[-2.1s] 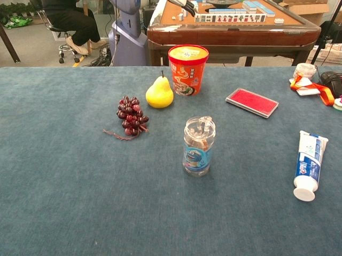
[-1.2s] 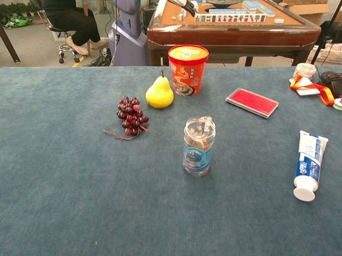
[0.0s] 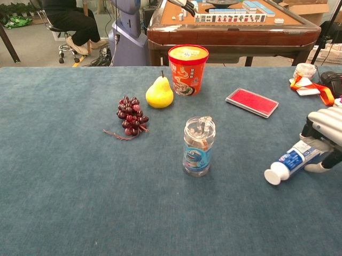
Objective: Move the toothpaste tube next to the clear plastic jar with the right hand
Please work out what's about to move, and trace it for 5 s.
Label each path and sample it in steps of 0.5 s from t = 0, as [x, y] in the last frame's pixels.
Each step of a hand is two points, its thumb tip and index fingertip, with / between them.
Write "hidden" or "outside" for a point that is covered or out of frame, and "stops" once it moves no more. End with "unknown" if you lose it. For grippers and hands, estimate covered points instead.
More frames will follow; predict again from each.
blue and white toothpaste tube: [299, 158] [288, 150] [287, 148] [287, 147] [287, 147] [287, 147] [287, 147] [287, 147] [280, 146] [265, 143] [248, 140]
right robot hand: [306, 168]/[330, 150] [286, 161]/[306, 142] [288, 155]/[307, 136] [303, 149]/[323, 130] [312, 155]/[333, 137] [338, 161]/[341, 139] outside [340, 158]/[341, 140] [330, 157]/[340, 138] [313, 155]/[327, 137] [295, 148]/[310, 130]

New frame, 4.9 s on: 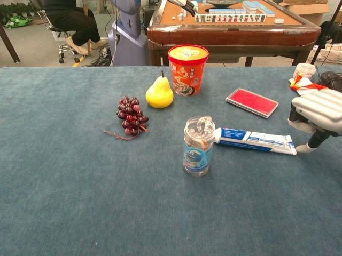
blue and white toothpaste tube: [250, 140] [241, 140] [234, 139] [233, 139] [233, 139] [230, 138] [229, 137] [229, 136] [229, 135] stops
right robot hand: [297, 149]/[313, 131] [286, 144]/[300, 127] [278, 138]/[293, 120] [276, 137]/[294, 118] [263, 146]/[279, 128] [259, 141]/[275, 123] [257, 132]/[271, 115] [253, 136]/[268, 118] [245, 137]/[257, 119] [241, 133]/[253, 116] [254, 132]/[267, 115]

